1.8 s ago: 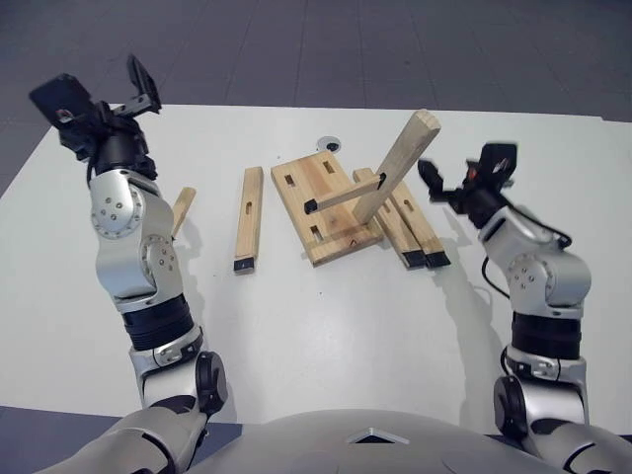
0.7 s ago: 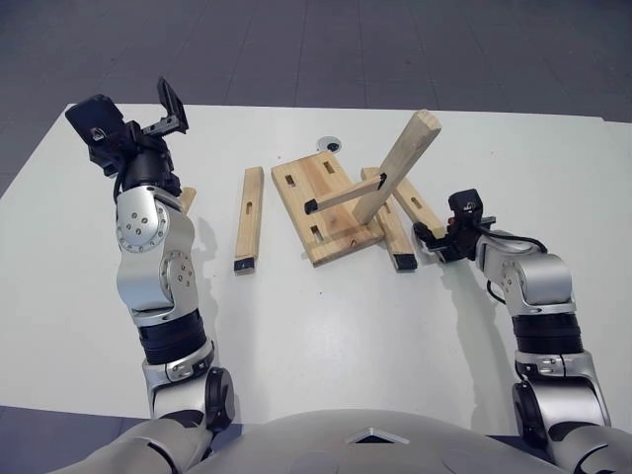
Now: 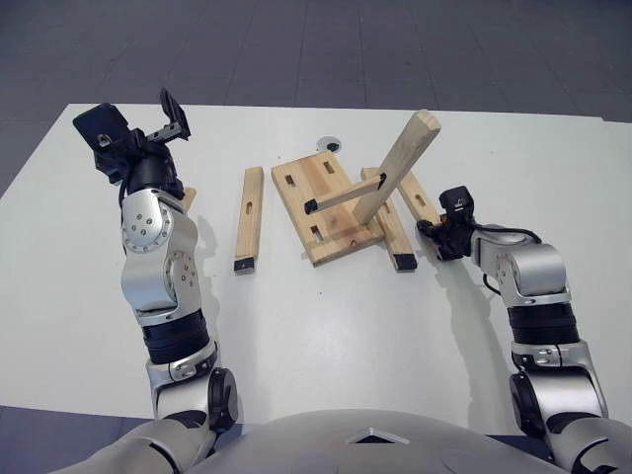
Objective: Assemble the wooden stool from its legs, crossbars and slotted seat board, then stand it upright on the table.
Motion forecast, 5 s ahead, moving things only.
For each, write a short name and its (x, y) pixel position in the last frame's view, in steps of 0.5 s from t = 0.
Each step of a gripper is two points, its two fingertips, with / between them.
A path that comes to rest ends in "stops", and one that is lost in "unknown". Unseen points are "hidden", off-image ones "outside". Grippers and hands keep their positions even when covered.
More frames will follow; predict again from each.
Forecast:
wooden stool leg: (396, 168) (396, 168) (396, 168) (396, 168) (396, 168) (396, 168) (396, 168) (396, 168) (396, 168) (389, 170) (376, 173)
short wooden crossbar: (345, 194) (345, 194) (345, 194) (345, 194) (345, 194) (345, 194) (345, 194) (345, 194) (345, 194) (336, 193) (322, 192)
wooden stool leg: (424, 207) (404, 145) (383, 82) (363, 20) (338, 37) (316, 37) (249, 16) (181, 54) (162, 99) (188, 130) (207, 146)
left gripper: (105, 105)/(164, 88) (149, 70)/(211, 59) (193, 35)/(259, 29) (237, 0)/(306, 0) (260, 0)/(309, 0) (233, 0)/(277, 0) (141, 3)/(178, 1) (103, 17)/(130, 5) (106, 53)/(129, 38) (139, 86)/(162, 76) (161, 102)/(183, 93)
right gripper: (418, 223)/(444, 215) (395, 167)/(429, 149) (372, 111)/(414, 82) (350, 55)/(399, 16) (346, 94)/(382, 54) (344, 102)/(382, 60) (365, 118)/(419, 68) (364, 210)/(404, 179) (366, 253)/(399, 233) (356, 250)/(389, 230) (336, 252)/(369, 231)

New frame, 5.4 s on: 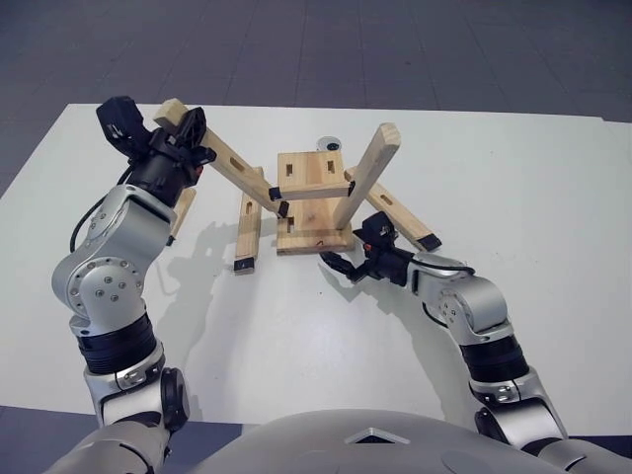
slotted wooden seat board: (313, 202) (313, 202) (313, 202) (302, 205) (298, 205) (307, 202) (319, 198) (329, 195) stops
wooden stool leg: (366, 176) (366, 176) (366, 176) (347, 182) (341, 185) (351, 185) (367, 177) (389, 168) stops
short wooden crossbar: (311, 192) (311, 192) (311, 192) (293, 192) (288, 192) (299, 190) (315, 186) (336, 182) stops
wooden stool leg: (223, 159) (243, 171) (231, 176) (235, 179) (240, 178) (250, 173) (266, 170) (285, 172) stops
left gripper: (178, 115)/(200, 108) (199, 129)/(221, 122) (188, 134)/(210, 127) (198, 141)/(224, 134) (204, 142)/(236, 137) (211, 145)/(257, 145) (231, 174)/(289, 184) (252, 207)/(318, 229) outside outside outside
right gripper: (320, 254)/(354, 232) (321, 249)/(355, 230) (321, 246)/(357, 230) (330, 229)/(372, 213) (350, 151)/(402, 134) (376, 31)/(445, 21) (398, 0)/(472, 0) (410, 0)/(485, 0) (406, 0)/(480, 0) (440, 10)/(514, 14) (499, 26)/(575, 36)

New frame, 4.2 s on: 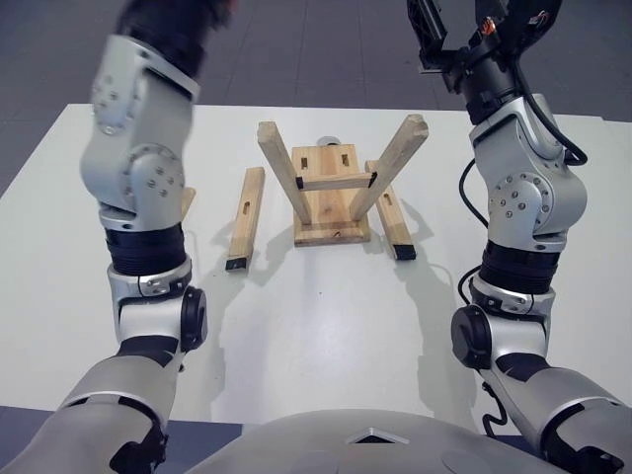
slotted wooden seat board: (329, 195) (329, 195) (329, 195) (333, 195) (340, 195) (349, 196) (350, 196) (351, 196) (340, 204) (328, 214) (335, 213)
wooden stool leg: (389, 168) (388, 168) (387, 168) (392, 168) (402, 169) (412, 168) (414, 168) (415, 168) (411, 159) (406, 144) (403, 135)
short wooden crossbar: (336, 182) (335, 182) (335, 182) (340, 182) (349, 182) (360, 183) (362, 183) (362, 183) (370, 184) (383, 184) (391, 176)
wooden stool leg: (285, 172) (285, 172) (284, 172) (289, 172) (300, 172) (311, 174) (312, 174) (313, 174) (330, 189) (358, 206) (384, 195)
wooden stool leg: (391, 209) (391, 209) (390, 209) (391, 210) (392, 210) (398, 210) (398, 210) (399, 210) (402, 210) (407, 208) (410, 199)
left gripper: outside outside (85, 75)/(175, 62) (122, 109)/(202, 102) (184, 152)/(251, 155) (195, 144)/(260, 148) (88, 134)/(160, 108) (89, 132)/(158, 102) (104, 134)/(171, 108) (108, 134)/(175, 111) (100, 135)/(168, 111)
right gripper: (405, 0)/(478, 0) (464, 16)/(539, 23) (523, 32)/(600, 45) (519, 80)/(592, 98) (475, 136)/(544, 153) (463, 92)/(549, 92) (364, 91)/(432, 54) (275, 155)/(314, 115) (306, 179)/(333, 148) (336, 206)/(359, 166) (321, 195)/(348, 153)

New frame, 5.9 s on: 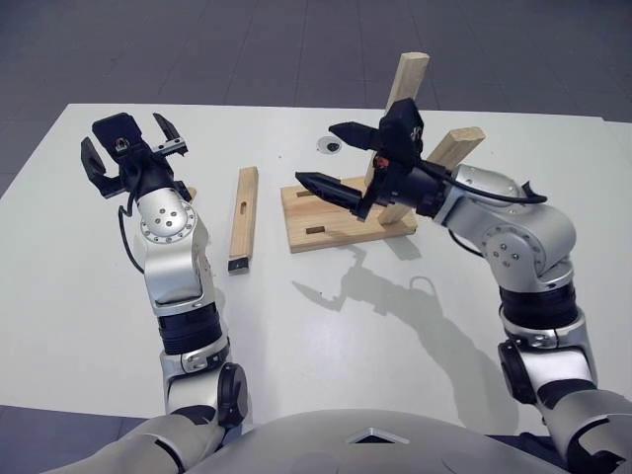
slotted wooden seat board: (348, 212) (348, 212) (347, 212) (349, 213) (357, 216) (364, 219) stops
short wooden crossbar: (407, 161) (407, 161) (405, 160) (396, 154) (381, 144) (366, 133) stops
wooden stool leg: (431, 176) (431, 176) (430, 174) (412, 163) (368, 143) (324, 123) stops
short wooden crossbar: (177, 216) (177, 216) (177, 216) (177, 216) (177, 216) (177, 216) (178, 216) (183, 216) (174, 197) (130, 112) (133, 103)
left gripper: (86, 137)/(155, 113) (86, 137)/(155, 113) (91, 142)/(159, 118) (94, 148)/(161, 125) (93, 151)/(160, 128) (93, 154)/(160, 131) (141, 198)/(199, 202) (167, 214)/(197, 223) (162, 200)/(182, 204) (122, 126)/(143, 123) (126, 118)/(147, 114)
right gripper: (295, 175)/(329, 128) (268, 220)/(306, 201) (280, 247)/(314, 224) (301, 257)/(328, 230) (347, 265)/(357, 231) (393, 273)/(385, 232) (376, 103)/(416, 43) (415, 56)/(455, 42) (495, 35)/(523, 45) (429, 163)/(471, 159) (415, 198)/(447, 190)

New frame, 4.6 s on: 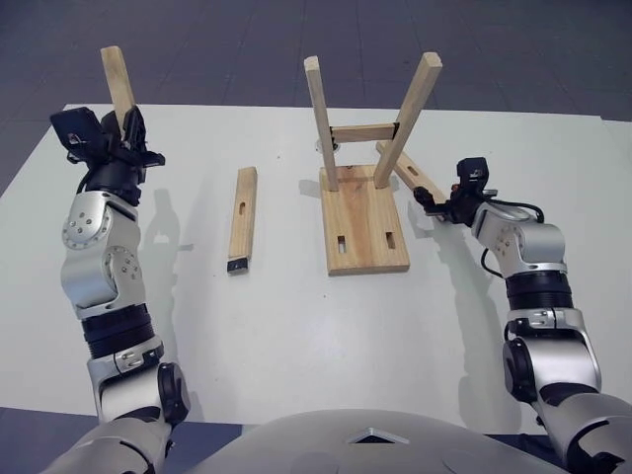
wooden stool leg: (417, 182) (419, 182) (433, 200) (436, 221) stops
short wooden crossbar: (121, 95) (135, 106) (127, 123) (123, 135) (213, 78) (317, 48) (347, 53) (376, 43) (512, 2) (493, 164) (461, 185)
left gripper: (114, 112)/(135, 107) (129, 119)/(150, 116) (121, 138)/(143, 133) (117, 148)/(139, 143) (196, 89)/(223, 96) (291, 57)/(320, 74) (320, 63)/(348, 82) (309, 62)/(341, 82) (256, 48)/(309, 71) (125, 36)/(187, 6) (157, 39)/(220, 15)
right gripper: (416, 189)/(461, 182) (415, 200)/(443, 193) (433, 229)/(460, 223) (434, 242)/(466, 234) (421, 92)/(460, 87) (383, 0)/(414, 0) (353, 8)/(379, 6) (378, 16)/(402, 12) (553, 0)/(573, 0) (496, 143)/(513, 144) (467, 165)/(484, 167)

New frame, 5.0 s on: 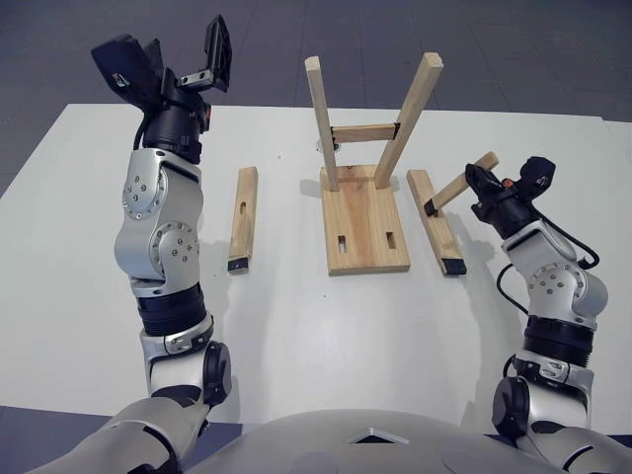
short wooden crossbar: (461, 185) (467, 185) (466, 182) (458, 191) (450, 196) (450, 189) (452, 187) (449, 187) stops
left gripper: (157, 39)/(220, 15) (172, 39)/(239, 22) (180, 49)/(248, 37) (184, 54)/(255, 44) (187, 55)/(259, 45) (186, 51)/(260, 40) (186, 45)/(260, 36) (185, 45)/(258, 37) (178, 39)/(250, 29) (180, 42)/(251, 31) (153, 53)/(223, 38)
right gripper: (467, 165)/(484, 167) (473, 166)/(491, 168) (469, 164)/(487, 165) (460, 174)/(480, 177) (449, 182)/(471, 185) (438, 196)/(468, 194) (434, 193)/(480, 189) (428, 122)/(491, 118) (465, 0)/(545, 0) (445, 70)/(511, 70) (460, 106)/(525, 106)

